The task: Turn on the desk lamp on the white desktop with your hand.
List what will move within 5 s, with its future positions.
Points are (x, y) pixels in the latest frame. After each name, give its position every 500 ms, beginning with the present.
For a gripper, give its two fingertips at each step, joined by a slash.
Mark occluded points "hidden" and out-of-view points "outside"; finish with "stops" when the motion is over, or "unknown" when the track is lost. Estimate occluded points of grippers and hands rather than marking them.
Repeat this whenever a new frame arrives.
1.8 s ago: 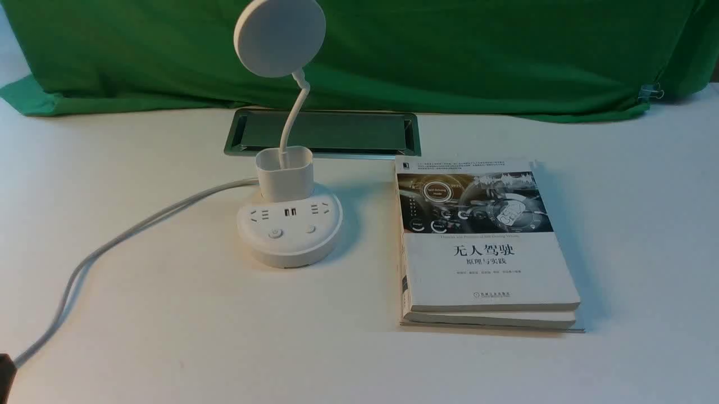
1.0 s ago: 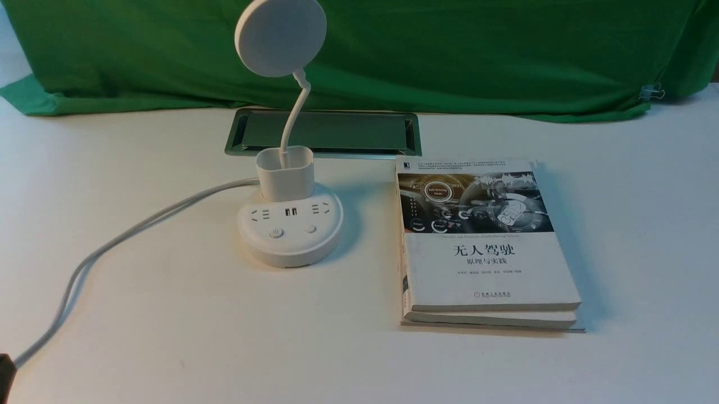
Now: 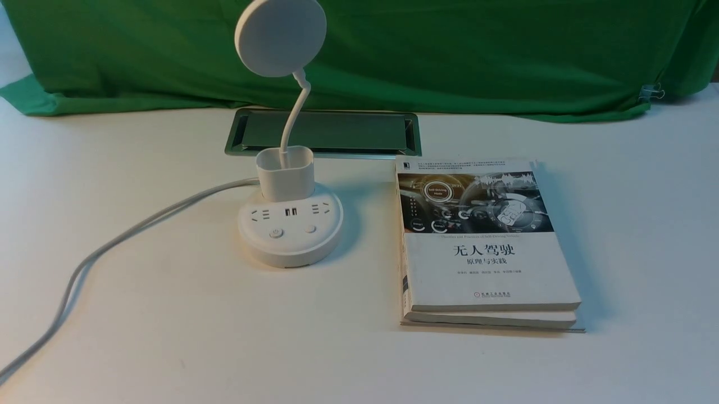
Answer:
robot's left gripper: outside outside (70, 241)/(73, 241) (259, 292)/(259, 292) (287, 332)/(287, 332) (304, 353)/(304, 353) (309, 234)/(309, 234) (313, 218)/(314, 219) (314, 228)/(315, 228) (309, 221)/(309, 221) (313, 225)/(313, 225)

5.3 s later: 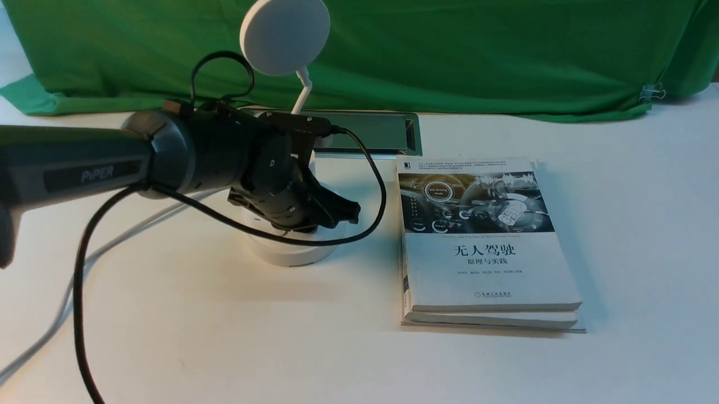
robot's left gripper: (316, 231)/(316, 231) (315, 238)/(315, 238) (316, 225)/(317, 225) (314, 217)/(315, 217) (318, 228)/(318, 228) (323, 222)/(323, 222) (303, 277)/(303, 277) (120, 289)/(120, 290) (21, 335)/(22, 335) outside outside

